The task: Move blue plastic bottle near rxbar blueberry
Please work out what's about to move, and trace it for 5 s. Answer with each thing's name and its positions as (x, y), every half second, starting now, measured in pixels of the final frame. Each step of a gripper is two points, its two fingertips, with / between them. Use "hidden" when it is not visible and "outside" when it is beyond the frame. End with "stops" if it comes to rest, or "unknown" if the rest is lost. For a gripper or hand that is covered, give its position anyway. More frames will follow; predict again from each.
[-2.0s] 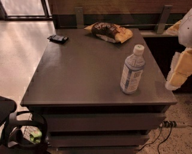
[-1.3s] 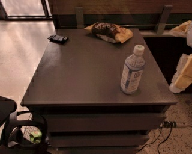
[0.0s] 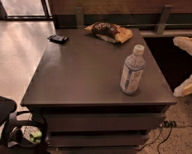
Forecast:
clear plastic bottle with blue label: (132, 72) (132, 72) (132, 72) (132, 72) (132, 72) (132, 72) (132, 72) (131, 72) (130, 70) (129, 66) (125, 51)
robot gripper: (176, 93)/(175, 41) (175, 93)/(174, 41) (169, 91)/(169, 41) (151, 92)/(158, 47) (142, 93)/(153, 51) (138, 93)/(149, 53) (131, 84)/(140, 59) (129, 79)/(136, 62) (128, 75)/(134, 60) (127, 72)/(133, 57) (123, 57)/(129, 43)

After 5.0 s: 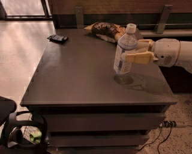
clear plastic bottle with blue label: (125, 51) (115, 35) (102, 26) (87, 25) (79, 27) (75, 28) (75, 29) (74, 30) stops
robot gripper: (123, 57)/(129, 43) (112, 38)/(117, 28) (98, 27)/(103, 20) (83, 27)/(88, 20) (75, 28)/(80, 21) (71, 29)/(76, 22) (71, 30)/(76, 24) (70, 31)/(75, 24) (69, 32)/(74, 25) stops

